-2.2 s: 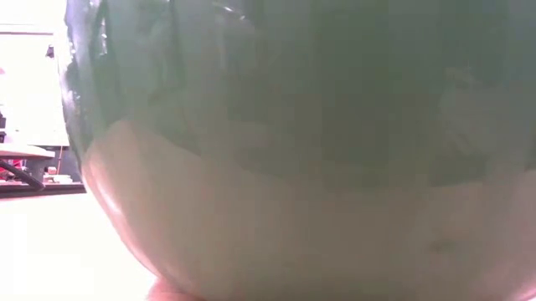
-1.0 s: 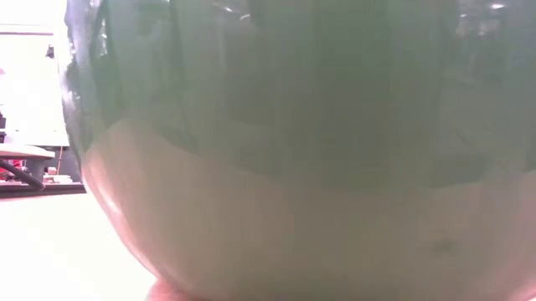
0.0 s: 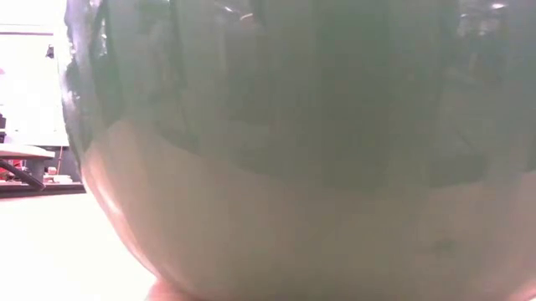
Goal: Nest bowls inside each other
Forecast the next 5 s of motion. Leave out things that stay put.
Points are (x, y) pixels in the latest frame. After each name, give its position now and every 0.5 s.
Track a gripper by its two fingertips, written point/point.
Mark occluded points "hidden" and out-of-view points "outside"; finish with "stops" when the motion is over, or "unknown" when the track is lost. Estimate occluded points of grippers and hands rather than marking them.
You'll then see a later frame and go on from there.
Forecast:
stack of nested bowls: (343, 96) (343, 96) (343, 96) (343, 96) (392, 121) (354, 141) (293, 159) (281, 163) stops
left gripper: outside outside outside (155, 125)/(142, 155) (226, 125)/(213, 152) (252, 78)/(239, 91) (263, 20)/(249, 17) outside outside outside (158, 4)/(151, 2)

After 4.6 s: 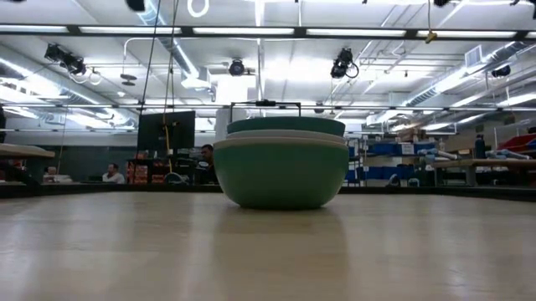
left gripper: outside (158, 4)/(151, 2) outside outside outside (126, 31)/(134, 44) (137, 51)/(140, 61) (121, 47)/(132, 61) (108, 40)/(125, 56) stops
right gripper: outside outside (463, 0)/(443, 8) (454, 6)/(438, 17) (446, 20)/(432, 33) (447, 42)/(431, 54) (438, 69)/(425, 78) (434, 77)/(421, 86) (441, 70)/(426, 81) stops

